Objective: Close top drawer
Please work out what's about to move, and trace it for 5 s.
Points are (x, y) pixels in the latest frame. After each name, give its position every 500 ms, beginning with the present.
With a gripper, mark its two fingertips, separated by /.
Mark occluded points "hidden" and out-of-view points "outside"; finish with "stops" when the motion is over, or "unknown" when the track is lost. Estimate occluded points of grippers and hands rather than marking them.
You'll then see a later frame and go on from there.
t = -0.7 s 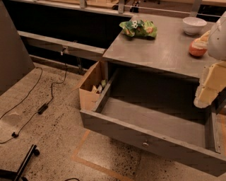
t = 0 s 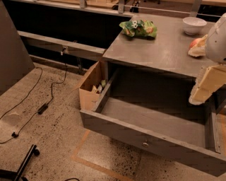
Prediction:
grey drawer with metal knob: (155, 115) (155, 115) (155, 115) (155, 115) (155, 115) (155, 115) (155, 115) (155, 115) (155, 115) (156, 112) (157, 109)
robot gripper: (190, 53)/(193, 102) (180, 82)/(183, 109) (171, 111)/(172, 116) (169, 128)/(170, 132) (169, 138)/(170, 143) (167, 144)/(167, 148) (160, 146)/(160, 150) (155, 144)/(156, 148) (151, 141)/(151, 145) (152, 133)/(152, 137) (150, 127)/(150, 131)

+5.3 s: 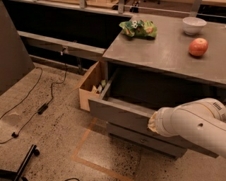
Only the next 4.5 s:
grey drawer with metal knob: (157, 107) (157, 103) (157, 101) (158, 98) (158, 97) (158, 95) (159, 93) stops
robot gripper: (149, 123)/(149, 127) (152, 117)/(152, 120) (158, 110)/(158, 113) (160, 106)/(160, 110) (160, 106)/(160, 109) (160, 103)/(160, 107) (161, 99)/(161, 103) (163, 98)/(163, 101) (167, 98)/(167, 102) (169, 101)/(169, 105)

